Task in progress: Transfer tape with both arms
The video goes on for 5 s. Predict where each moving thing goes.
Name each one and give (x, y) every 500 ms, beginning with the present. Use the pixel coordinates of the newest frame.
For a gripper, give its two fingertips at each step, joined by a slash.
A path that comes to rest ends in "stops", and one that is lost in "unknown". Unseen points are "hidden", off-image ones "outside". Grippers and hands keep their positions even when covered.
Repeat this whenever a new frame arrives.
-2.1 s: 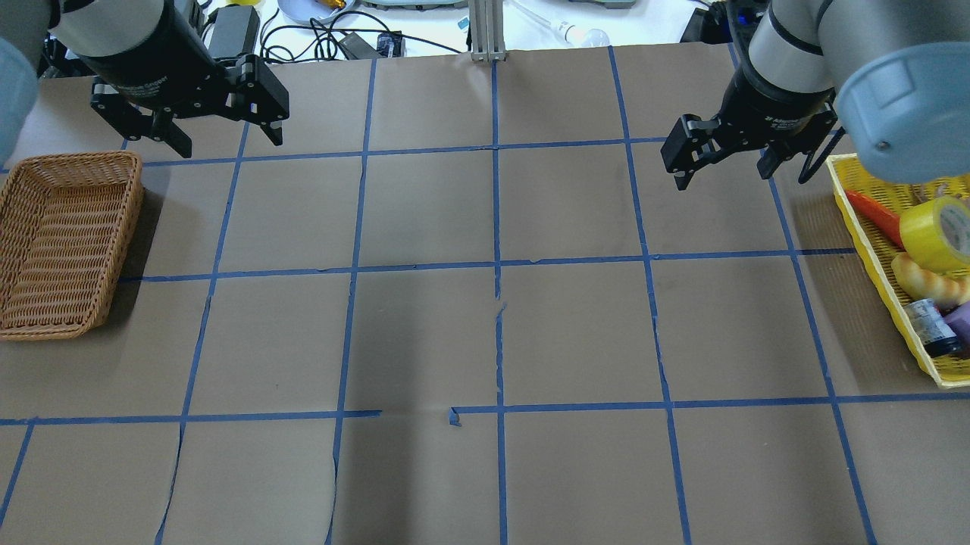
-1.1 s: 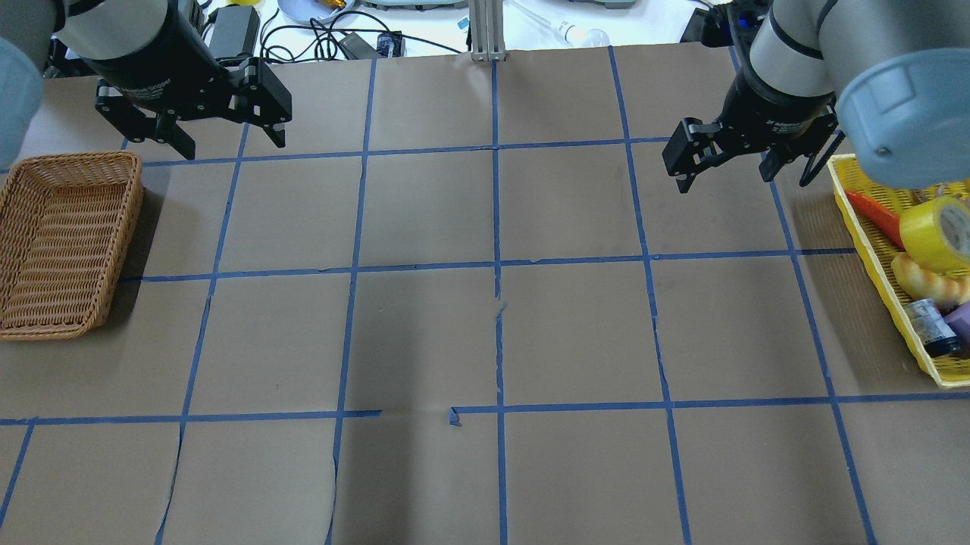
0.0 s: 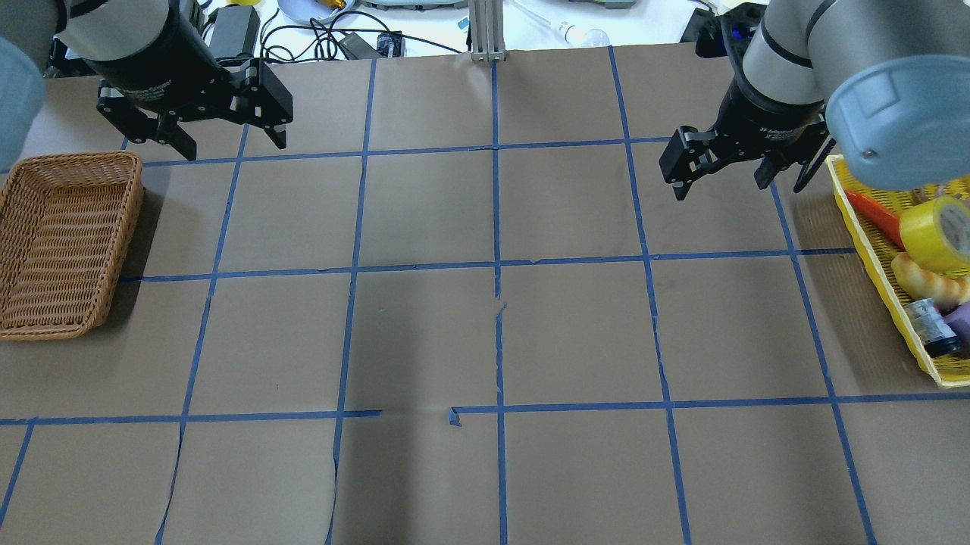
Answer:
yellow tape roll: (940, 235) (940, 235) (940, 235) (940, 235) (940, 235) (940, 235) (940, 235) (940, 235) (946, 241) (944, 204) (828, 169)
robot's right gripper: (680, 194)/(755, 184) (680, 193)/(754, 184) (682, 192)/(756, 184) (779, 166)/(856, 165) (881, 153)/(957, 150) (903, 174)/outside (905, 203)/(967, 214) (909, 218)/(966, 231) (926, 224)/(942, 228) (926, 190)/(942, 192) (810, 146)/(825, 149)

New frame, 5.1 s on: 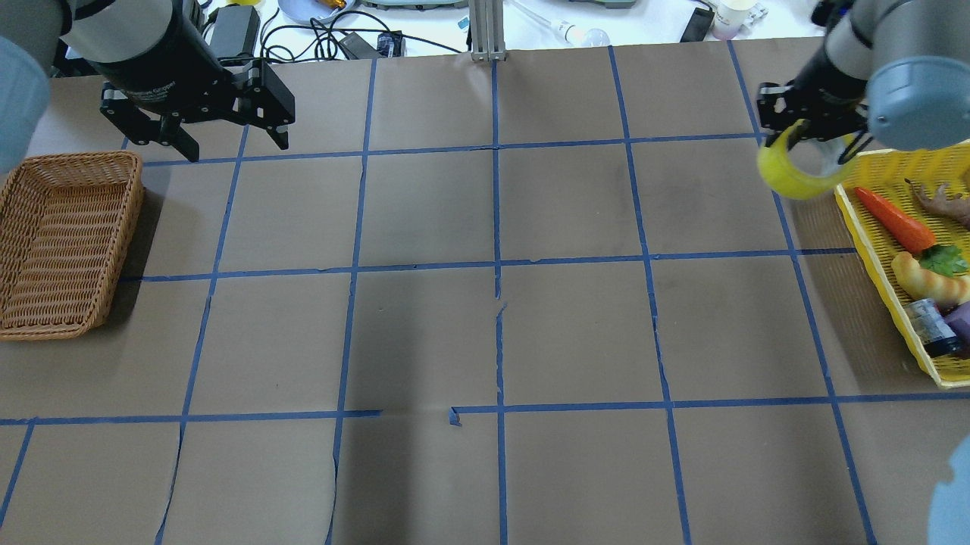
yellow tape roll: (802, 162) (633, 184) (537, 201) (511, 219) (498, 231) (496, 235) (496, 235) (496, 235) (496, 235) (496, 235) (486, 221)
robot's left gripper: (200, 155)/(282, 143) (200, 155)/(282, 143) (200, 155)/(282, 143) (200, 155)/(282, 143) (201, 156)/(282, 144) (199, 156)/(281, 144) (205, 156)/(286, 142) (321, 173)/(390, 162) (419, 199)/(476, 191) (441, 226)/(488, 220) (464, 234)/(480, 232)
robot's right gripper: (769, 143)/(783, 147) (599, 161)/(610, 168) (518, 172)/(525, 181) (492, 189)/(498, 199) (481, 201)/(487, 210) (484, 184)/(508, 213) (569, 108)/(620, 136) (703, 91)/(774, 104) (713, 116)/(786, 126) (651, 135)/(723, 131) (653, 126)/(727, 118)

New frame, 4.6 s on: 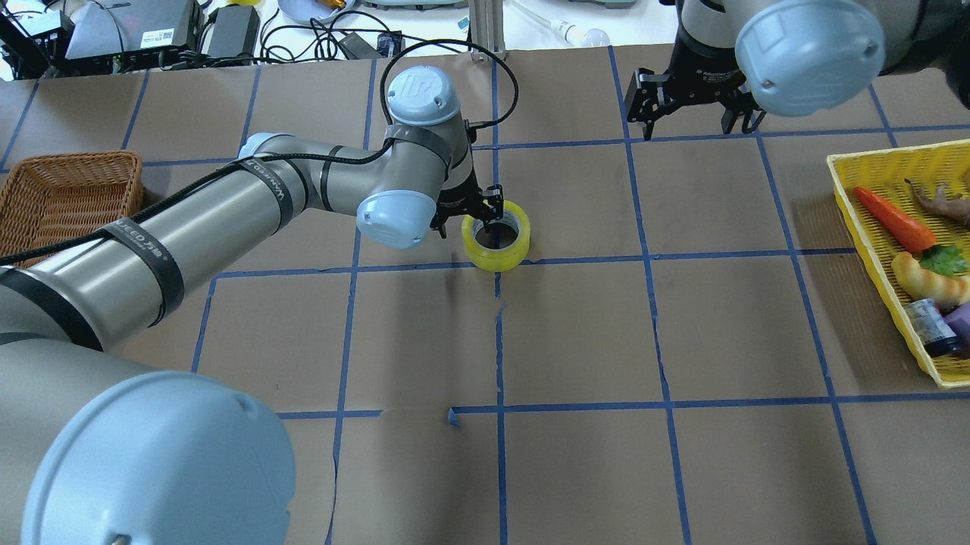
yellow tape roll: (496, 235) (485, 219) (431, 188) (251, 182) (111, 204) (36, 231) (49, 252) stops
robot's left gripper: (443, 229)/(488, 222) (466, 233)/(478, 231) (407, 195)/(420, 193) (221, 180)/(233, 179) (39, 204)/(51, 205) (0, 225)/(12, 227) (5, 233)/(23, 235) (21, 183)/(68, 189) (178, 129)/(242, 125) (272, 146)/(349, 137) (228, 167)/(309, 159)
robot's right gripper: (650, 135)/(722, 130) (655, 124)/(729, 116) (674, 119)/(750, 115) (671, 119)/(747, 116) (671, 121)/(748, 118) (672, 123)/(748, 120) (671, 139)/(746, 136) (670, 146)/(746, 143) (670, 141)/(747, 139) (670, 149)/(746, 147) (670, 152)/(746, 150)

